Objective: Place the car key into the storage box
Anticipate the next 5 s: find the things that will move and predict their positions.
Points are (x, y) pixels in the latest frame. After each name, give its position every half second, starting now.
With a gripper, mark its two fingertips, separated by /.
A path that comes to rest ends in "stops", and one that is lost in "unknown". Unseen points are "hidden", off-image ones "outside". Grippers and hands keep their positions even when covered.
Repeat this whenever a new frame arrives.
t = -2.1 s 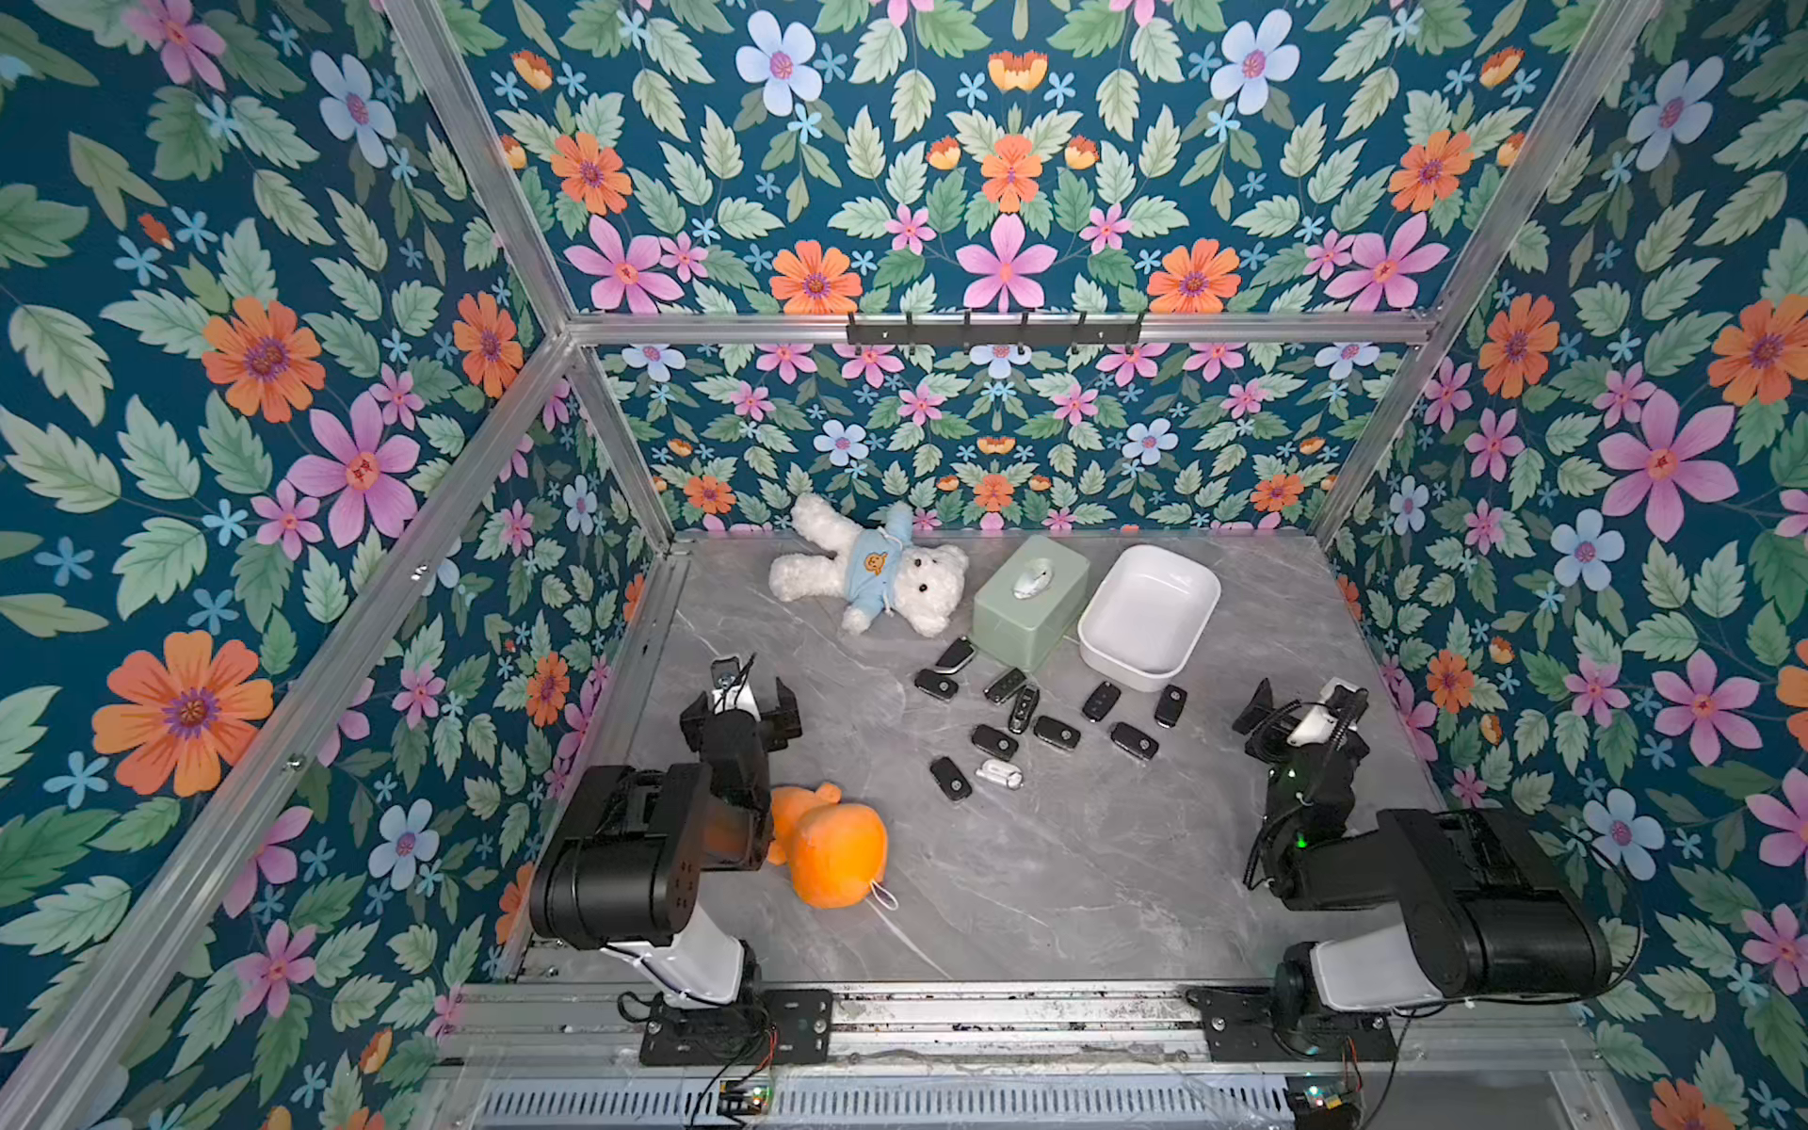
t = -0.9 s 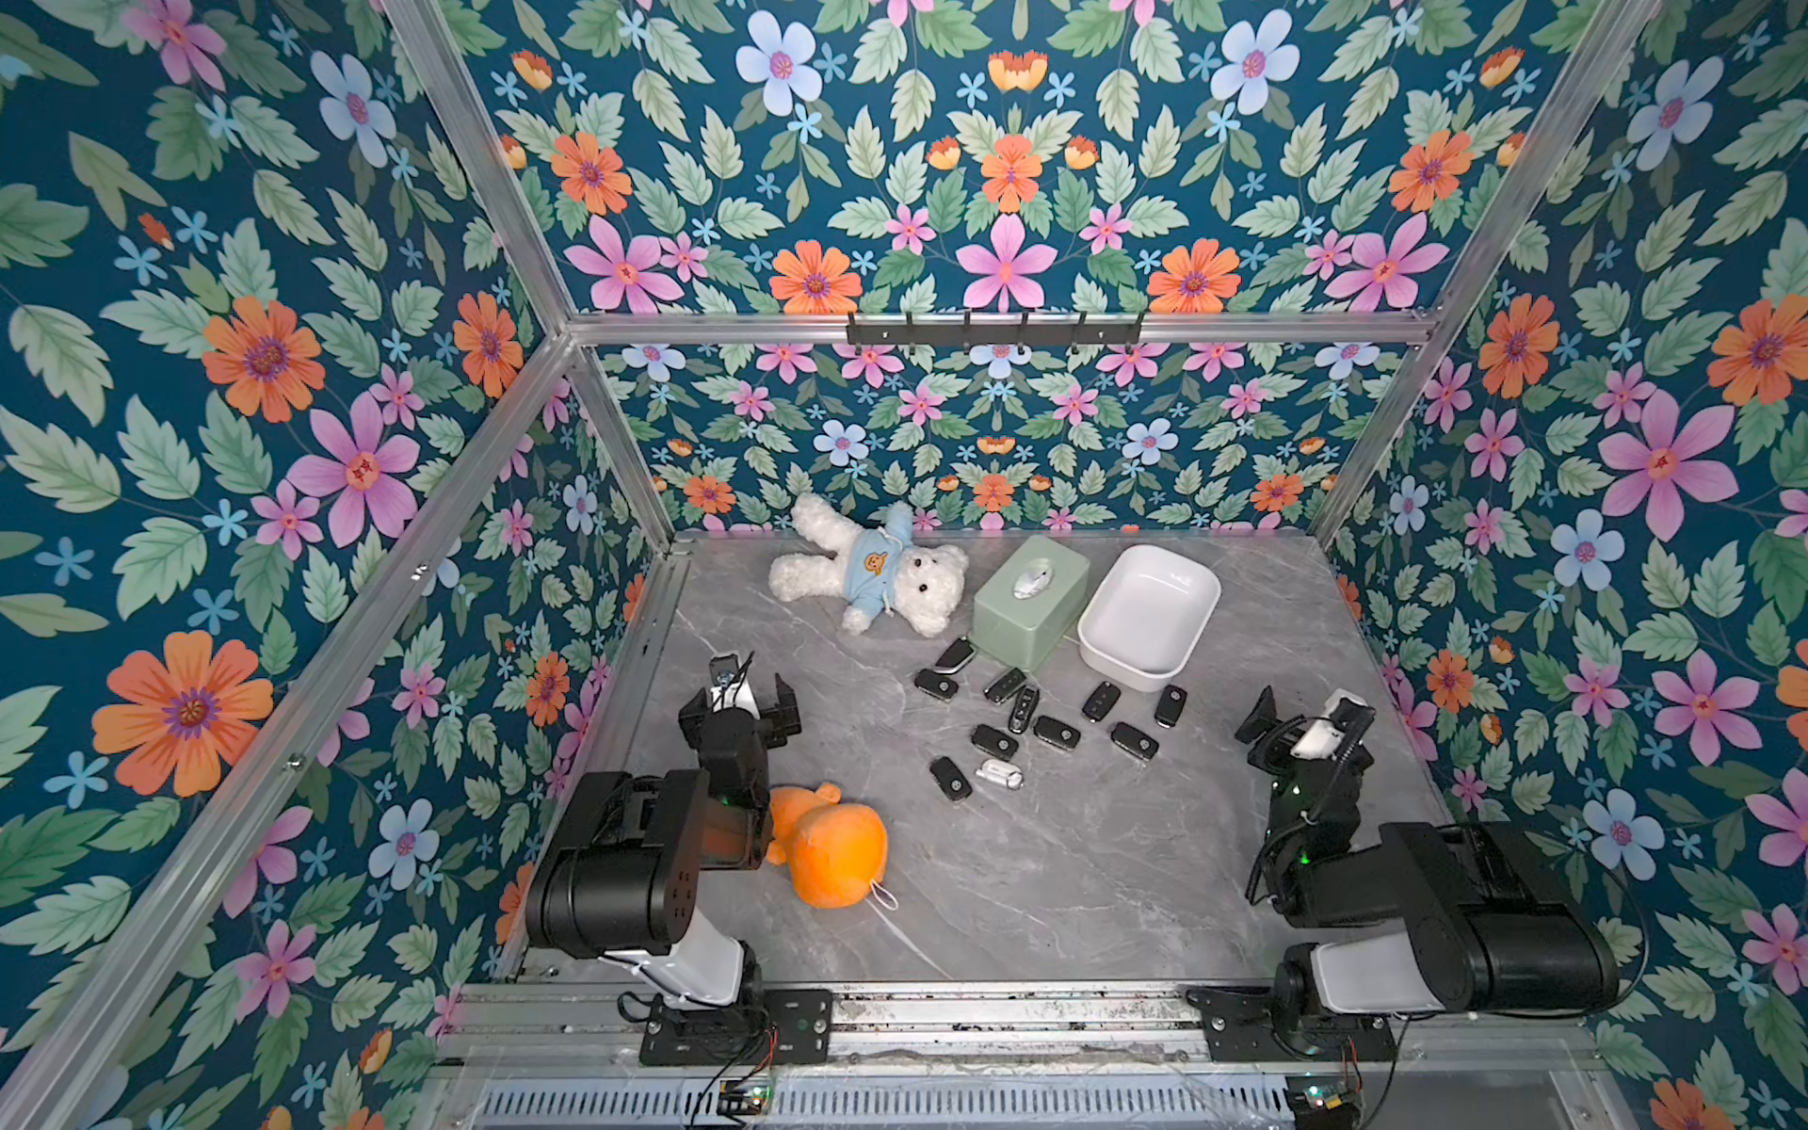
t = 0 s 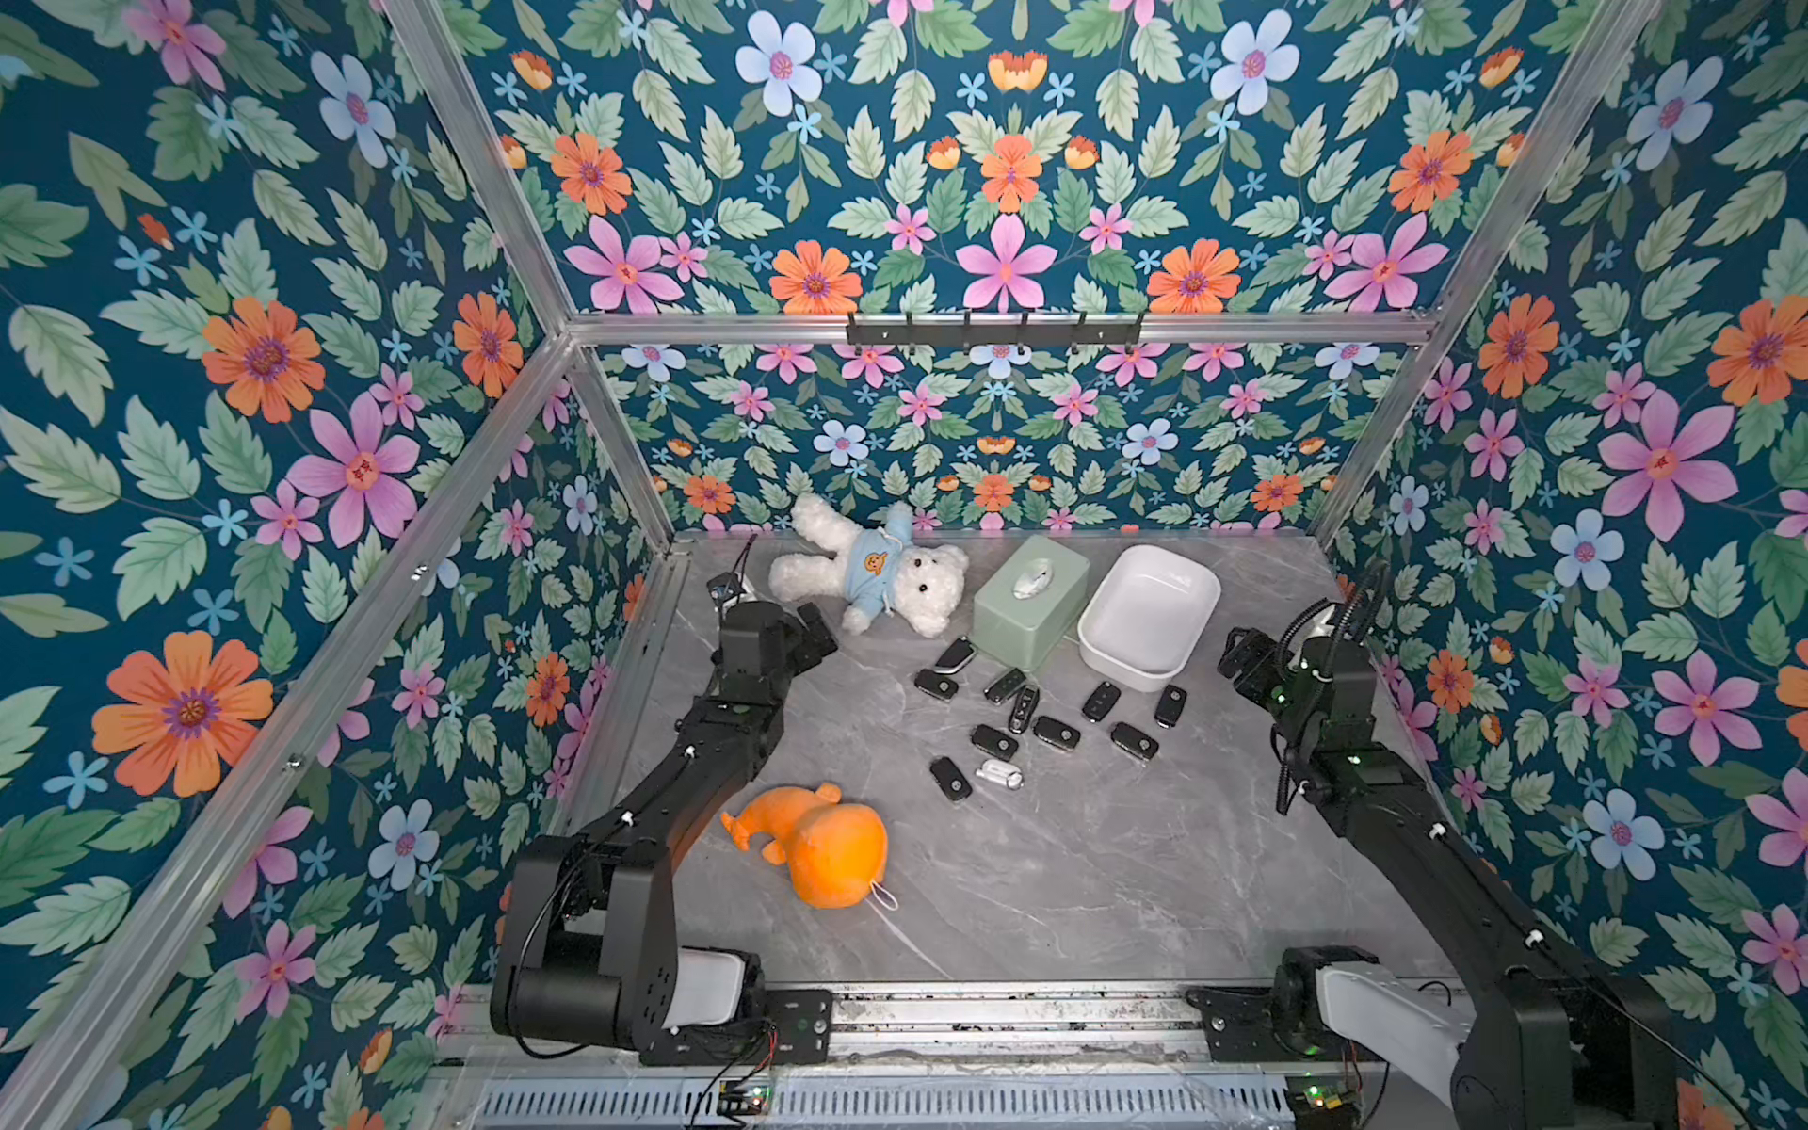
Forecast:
black car key: (1170, 703) (1170, 703) (1170, 703) (1170, 703) hidden hidden hidden hidden hidden (1167, 605) (1170, 605)
left gripper: (791, 610)/(816, 605) (904, 641)/(929, 672) (931, 643)/(950, 675) (952, 644)/(966, 678) (951, 644)/(966, 678) (946, 643)/(963, 677) (946, 638)/(963, 672) (945, 640)/(962, 674) (940, 645)/(957, 681) stops
right gripper: (1220, 664)/(1240, 630) (1170, 706)/(1186, 678) (1163, 713)/(1182, 687) (1158, 716)/(1179, 697) (1157, 711)/(1183, 706) (1164, 706)/(1183, 703) (1175, 680)/(1192, 675) (1169, 614)/(1186, 614) (1155, 594)/(1175, 598) stops

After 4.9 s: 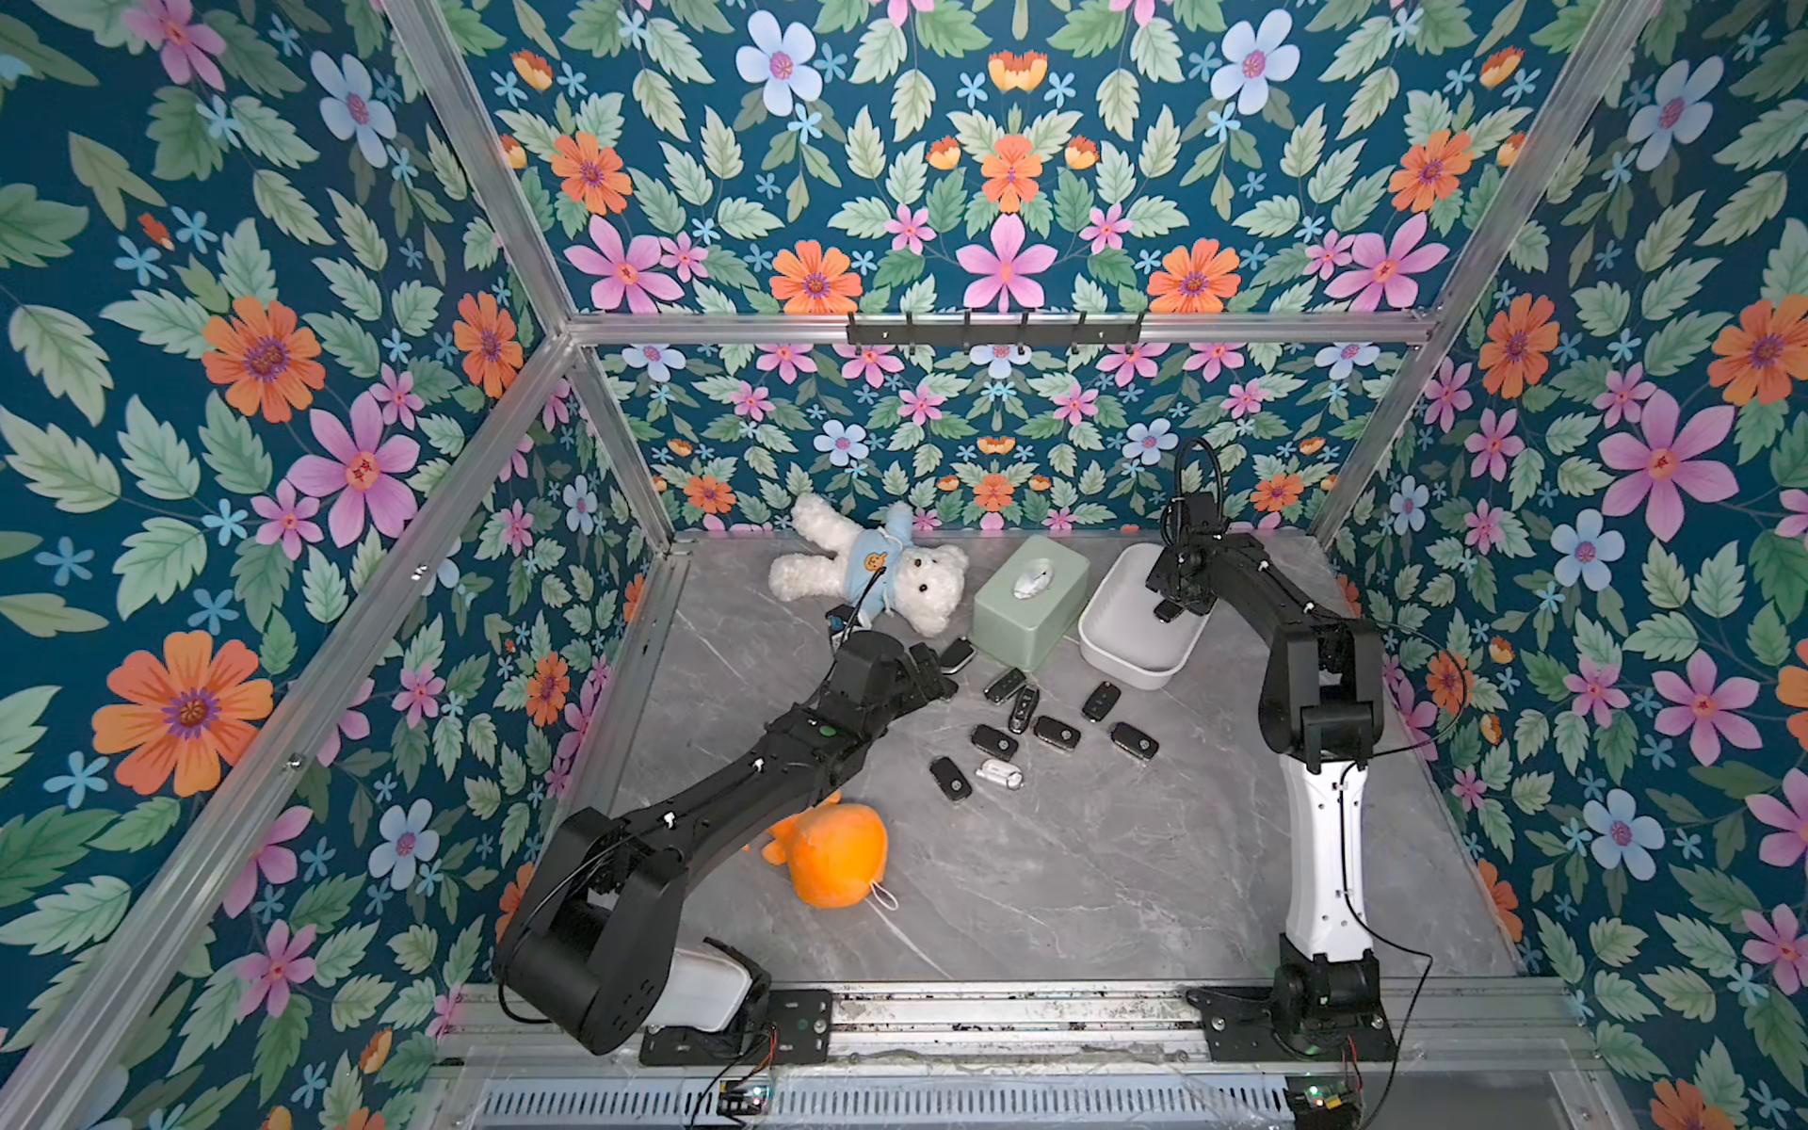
black car key with silver trim: (1133, 740) (1133, 740) (1133, 740) (1133, 740) (1133, 740) (1133, 740) (1133, 740) (1138, 737) hidden (1150, 633) (1148, 643)
right gripper: (1150, 593)/(1181, 610) (1158, 588)/(1186, 605) (1130, 684)/(1146, 661) (1116, 741)/(1139, 713) (1120, 747)/(1141, 723) (1122, 749)/(1141, 729) (1125, 748)/(1139, 734) (1130, 743)/(1144, 729) (1146, 693)/(1158, 678) (1146, 650)/(1161, 640) (1140, 646)/(1157, 639)

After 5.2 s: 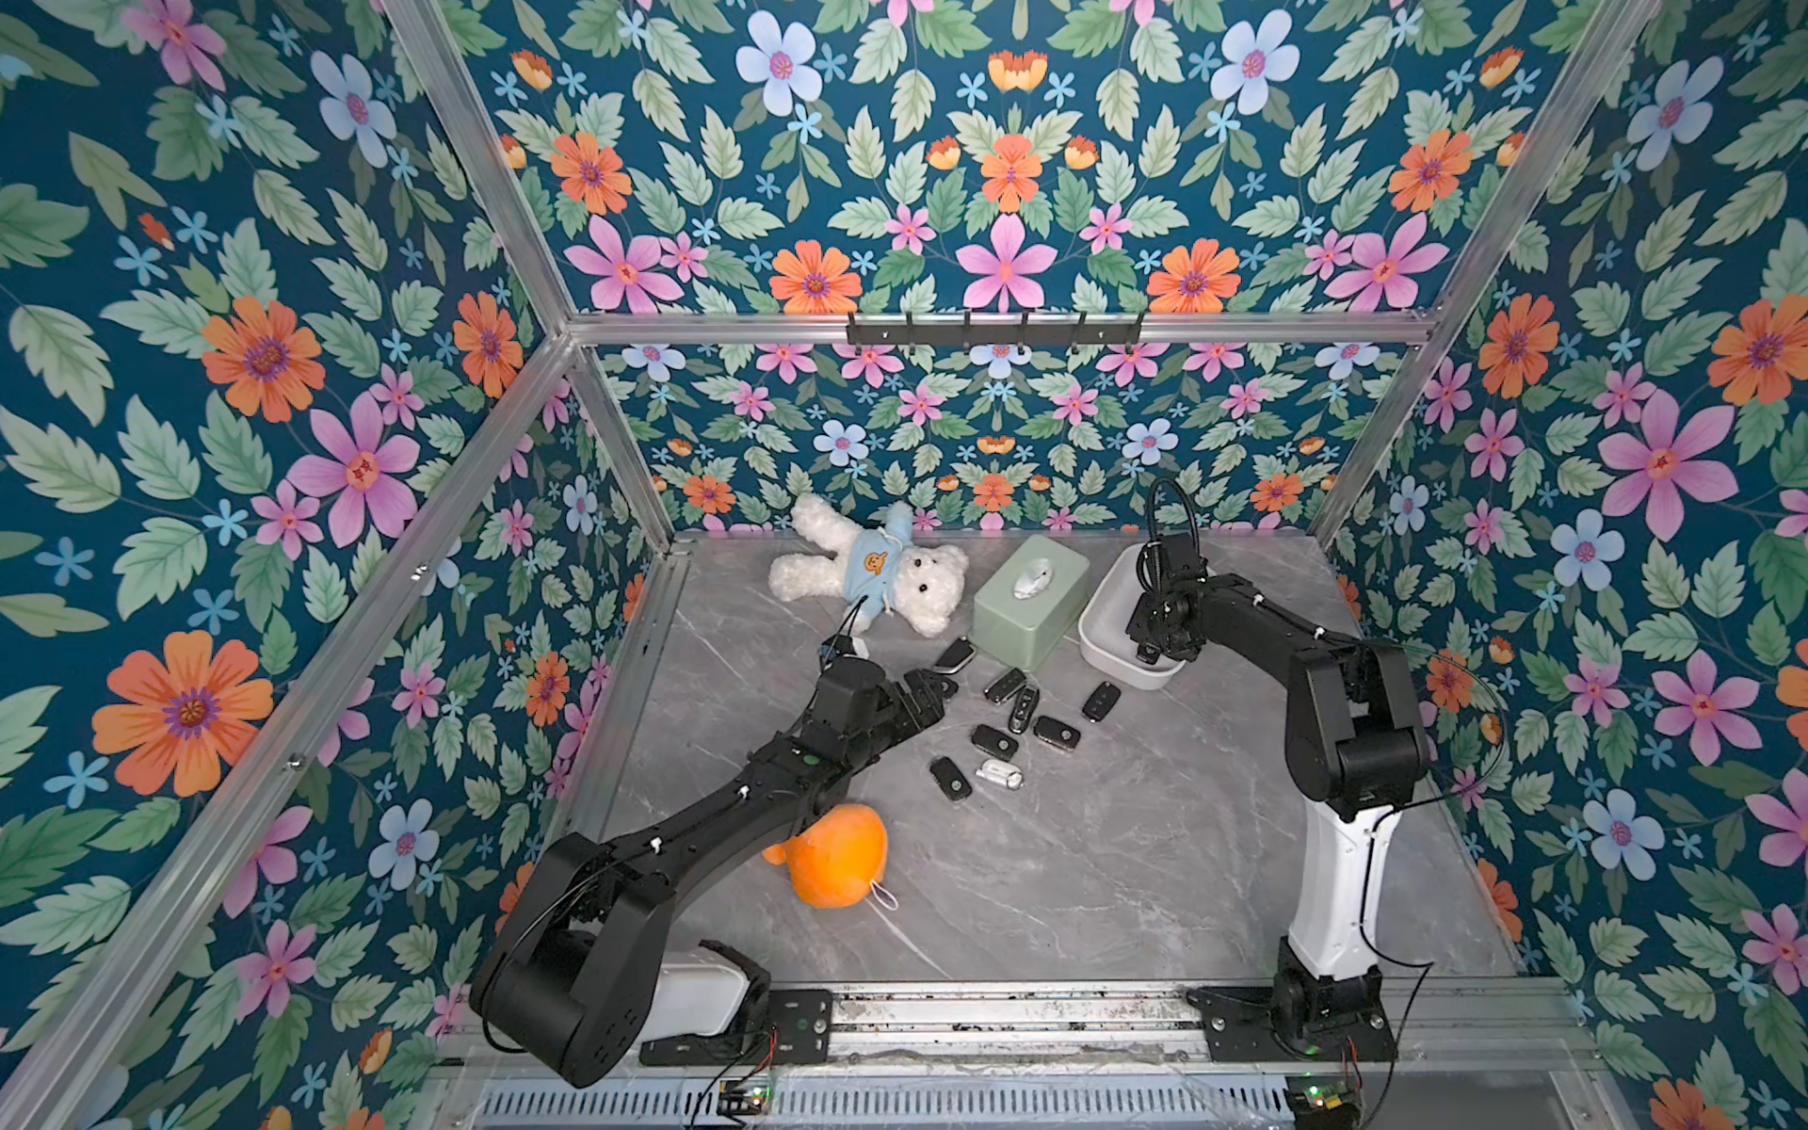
left gripper: (924, 675)/(944, 709) (924, 675)/(944, 709) (931, 670)/(949, 705) (943, 659)/(959, 696) (927, 675)/(944, 712) (913, 685)/(931, 723) (902, 688)/(921, 727) (893, 689)/(913, 729) (890, 686)/(910, 726) (891, 675)/(914, 715) (897, 664)/(920, 703)
right gripper: (1138, 653)/(1155, 647) (1137, 653)/(1164, 653) (1142, 632)/(1174, 641) (1145, 641)/(1167, 642) (1109, 684)/(1134, 689) (1086, 702)/(1113, 716) (1082, 698)/(1112, 718) (1084, 699)/(1112, 715) (1088, 701)/(1110, 712) (1085, 698)/(1104, 707) (1087, 672)/(1107, 680)

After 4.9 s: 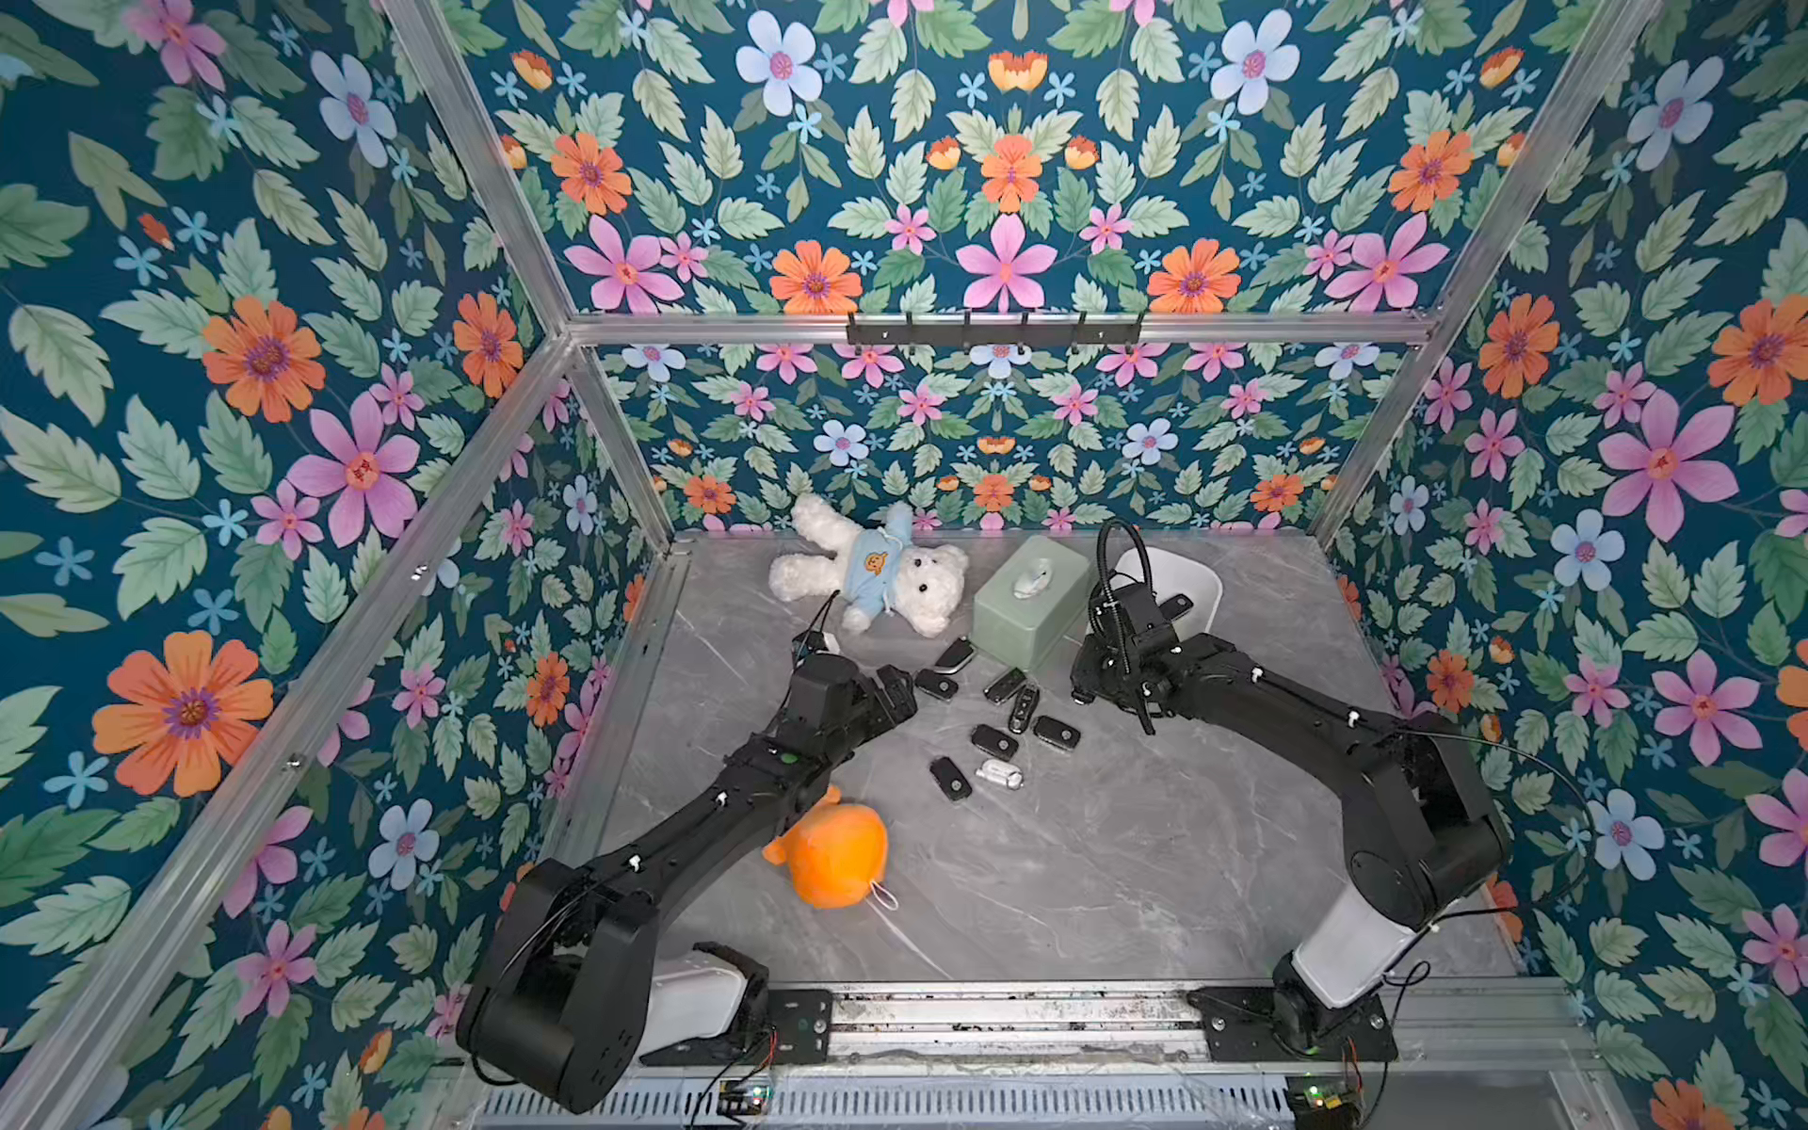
white storage box: (1153, 619) (1153, 619) (1153, 619) (1153, 619) (1153, 619) (1153, 619) (1153, 619) (1153, 619) (1155, 623) (1157, 628) (1164, 662)
black car key: (1085, 686) (1124, 641) (1124, 622) (1116, 637) (1113, 641) (1113, 641) (1113, 641) (1113, 641) (1117, 647) (1122, 653) hidden
right gripper: (1076, 684)/(1096, 692) (1116, 638)/(1136, 647) (1116, 619)/(1136, 627) (1105, 635)/(1125, 640) (1102, 631)/(1128, 640) (1106, 621)/(1133, 632) (1107, 616)/(1133, 628) (1089, 608)/(1117, 622) (1089, 619)/(1111, 630) (1090, 632)/(1107, 640) (1096, 678)/(1109, 684)

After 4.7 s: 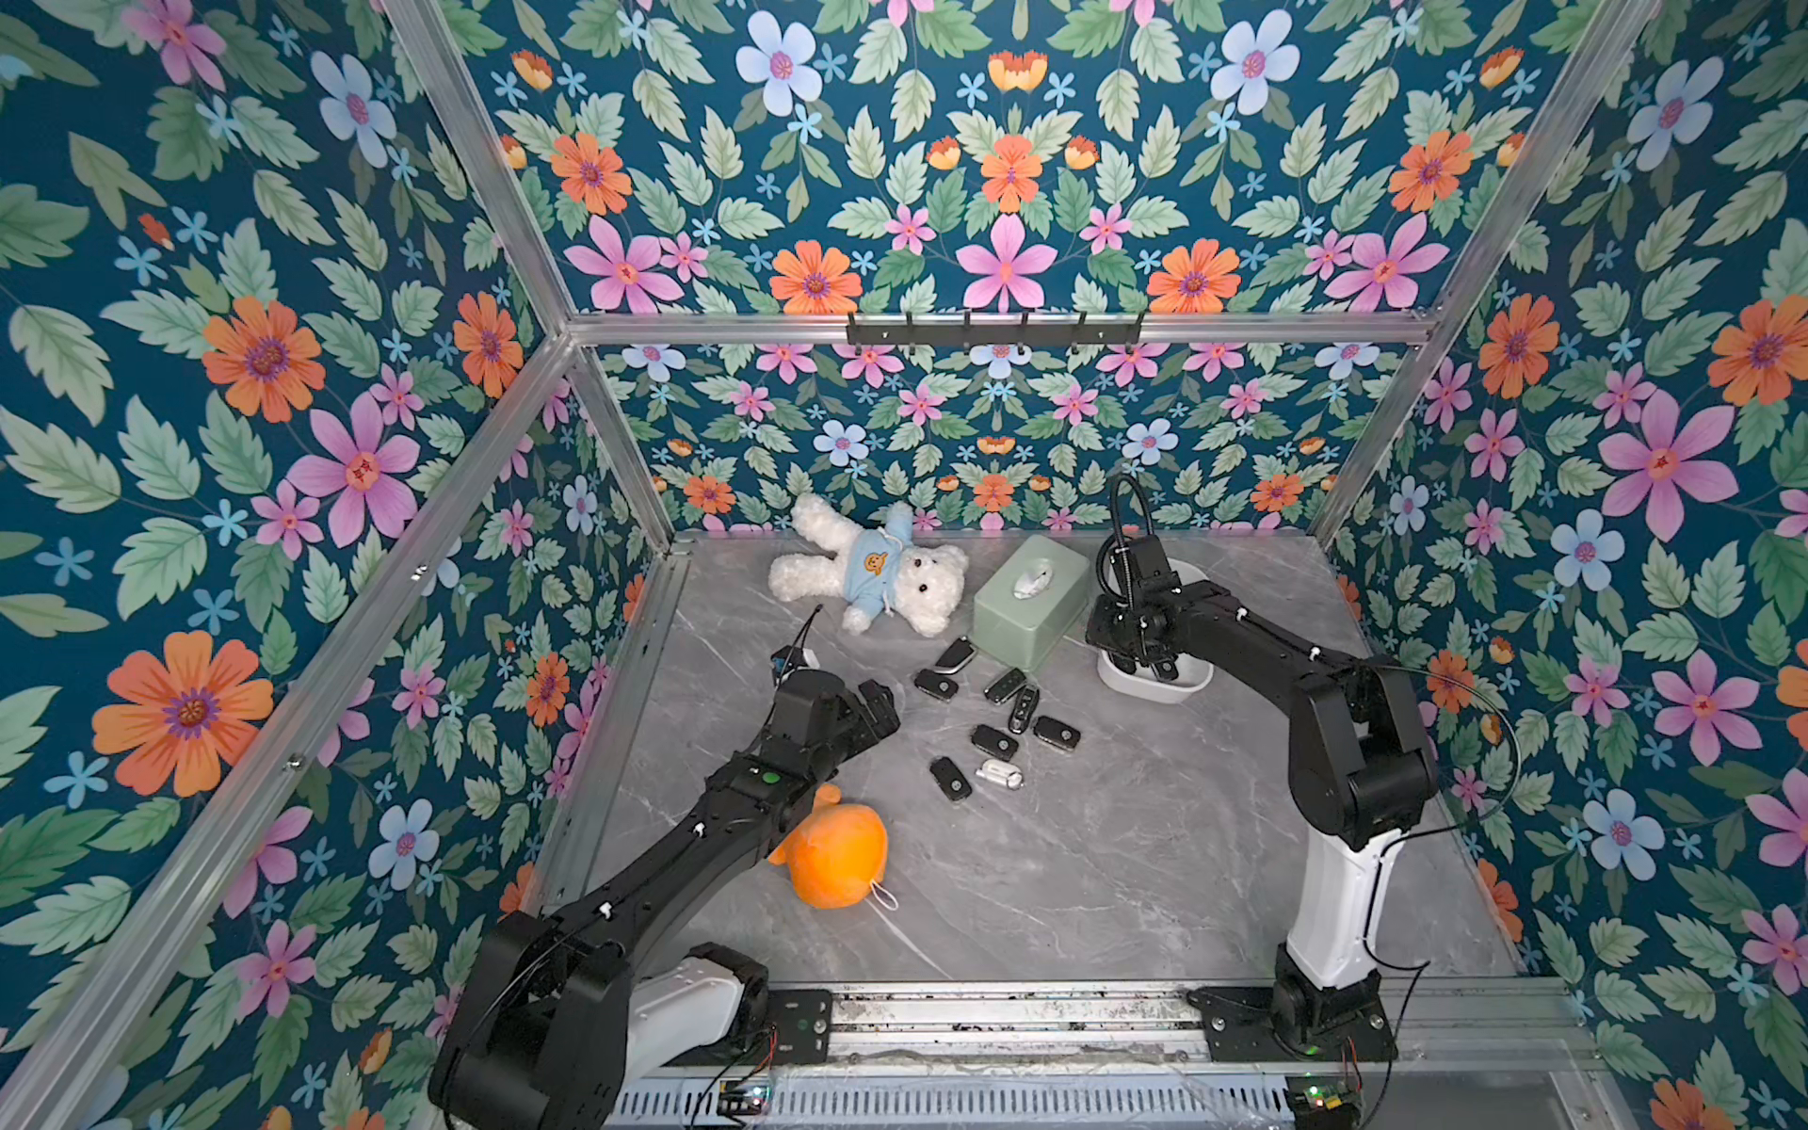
white storage box: (1158, 630) (1169, 689) (1163, 722) stops
black car key with silver trim: (1164, 664) hidden hidden (1172, 766) stops
black car key: (1124, 655) hidden hidden (1127, 768) stops
black car key: (1057, 732) (1057, 732) (1057, 732) (1057, 732) (1057, 732) (1057, 732) (1057, 732) (1057, 732) (1061, 716) (1116, 694) hidden
left gripper: (876, 678)/(898, 723) (891, 676)/(913, 717) (907, 668)/(929, 707) (943, 658)/(963, 696) (949, 670)/(965, 703) (925, 688)/(939, 718) (907, 695)/(922, 723) (900, 695)/(914, 725) (905, 682)/(921, 713) (936, 651)/(955, 684) (969, 649)/(991, 681)
right gripper: (1090, 638)/(1105, 644) (1101, 713)/(1113, 718) (1095, 756)/(1108, 762) (1083, 739)/(1103, 750) (1058, 714)/(1081, 712) (1042, 722)/(1066, 709) (1045, 738)/(1063, 721) (1048, 743)/(1062, 723) (1055, 728)/(1067, 708) (1111, 703)/(1122, 685) (1136, 709)/(1147, 692)

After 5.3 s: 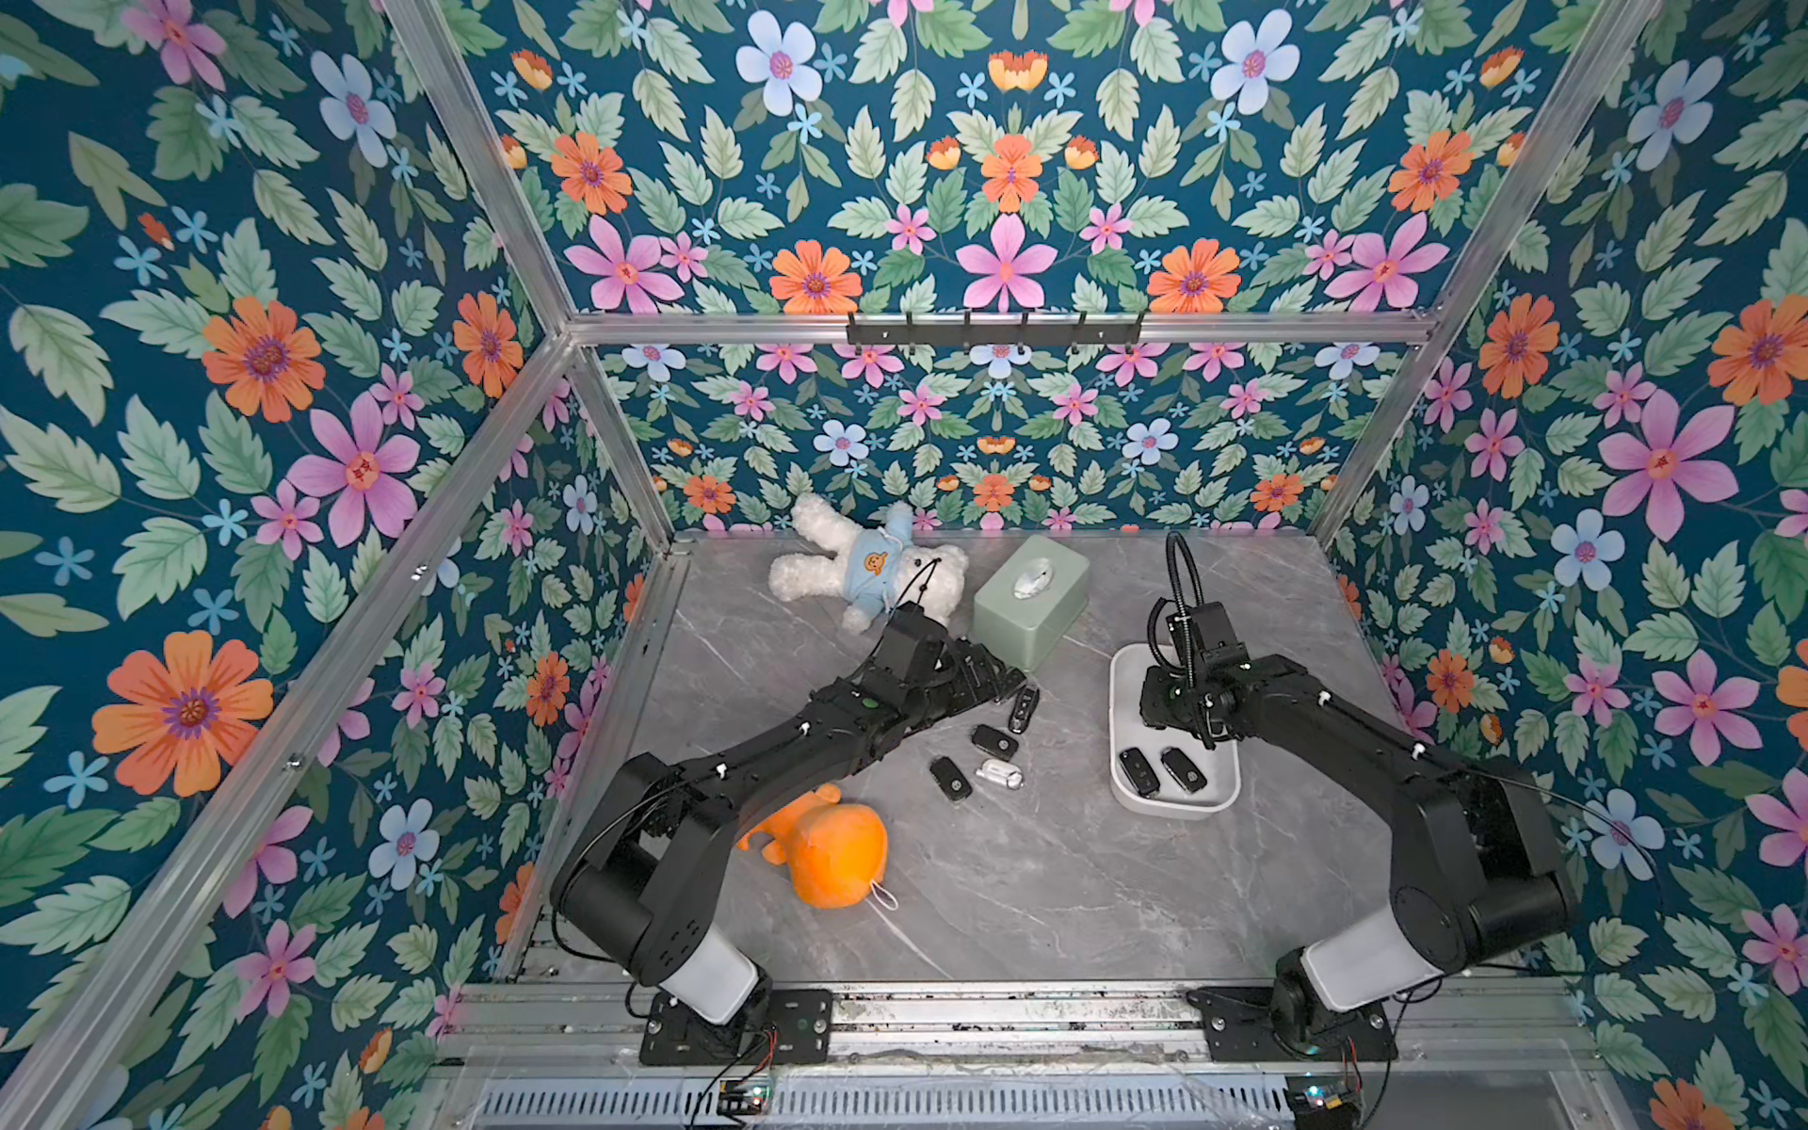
white storage box: (1172, 729) (1172, 729) (1172, 729) (1172, 729) (1172, 729) (1144, 732) (1107, 726) stops
black car key with silver trim: (1184, 768) (1184, 768) (1184, 768) (1184, 768) (1184, 768) (1155, 768) (1116, 766) stops
black car key: (1138, 768) (1138, 768) (1138, 768) (1138, 768) (1138, 768) (1110, 768) (1074, 760) stops
black car key: hidden hidden hidden (1141, 703) hidden hidden hidden hidden (1090, 692) stops
left gripper: (989, 653)/(1011, 684) (983, 657)/(1002, 691) (973, 664)/(991, 698) (962, 671)/(980, 705) (960, 672)/(977, 706) (958, 672)/(977, 706) (952, 689)/(963, 723) (956, 716)/(953, 753) (960, 743)/(943, 782) (964, 771)/(907, 815) (966, 771)/(907, 811)
right gripper: (1144, 718)/(1155, 701) (1134, 712)/(1150, 694) (1132, 712)/(1150, 693) (1130, 712)/(1150, 692) (1119, 726)/(1136, 706) (1085, 729)/(1099, 718) (1057, 720)/(1074, 709) (1066, 726)/(1066, 701) (1075, 731)/(1058, 694) (1061, 745)/(1042, 706) (1057, 749)/(1040, 726)

